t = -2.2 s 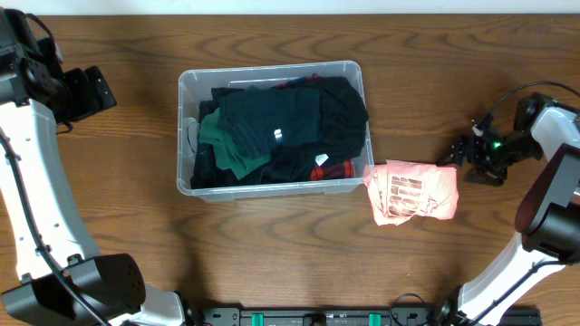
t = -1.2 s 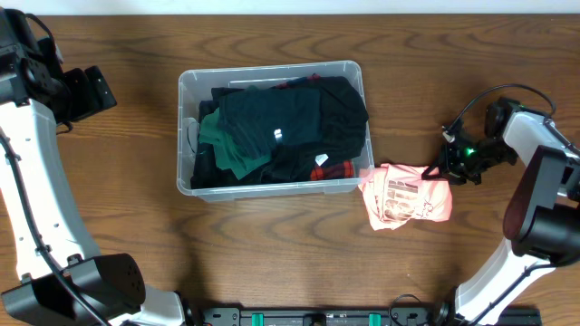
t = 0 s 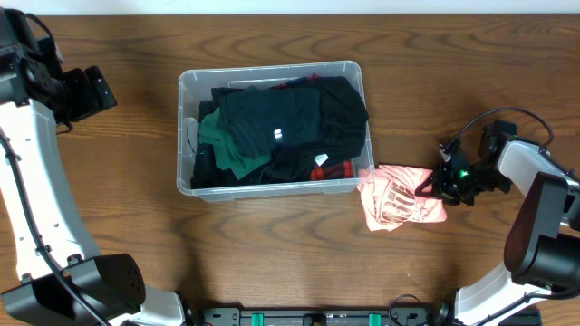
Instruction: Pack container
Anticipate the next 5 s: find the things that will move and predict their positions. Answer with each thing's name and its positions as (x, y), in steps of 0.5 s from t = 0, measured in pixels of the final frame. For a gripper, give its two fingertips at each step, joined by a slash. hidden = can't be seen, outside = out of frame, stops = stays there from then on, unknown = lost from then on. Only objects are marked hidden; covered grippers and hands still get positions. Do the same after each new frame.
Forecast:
folded pink shirt: (401, 197) (406, 124) (347, 67) (239, 116) (228, 153) stops
robot's right gripper: (417, 193)/(421, 194) (437, 127)/(438, 127) (356, 61)/(356, 60) (239, 115)/(239, 115) (251, 151)/(256, 151) (266, 99)/(306, 90) (312, 81)/(361, 60) (437, 55)/(502, 53) (475, 126)/(540, 132) (440, 186)/(492, 192) (430, 199)/(478, 205)

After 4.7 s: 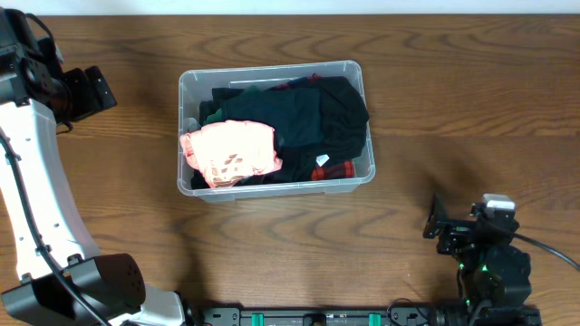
robot's left gripper: (52, 117)/(103, 96) (52, 117)/(103, 96) (52, 117)/(104, 96) (51, 117)/(104, 96) (47, 115)/(101, 94) (57, 107)/(128, 98) (88, 120)/(157, 123) (148, 171)/(203, 180) (168, 195)/(218, 206) (173, 202)/(221, 213) (180, 202)/(225, 213)
robot's right gripper: (436, 194)/(486, 199) (427, 202)/(474, 208) stops

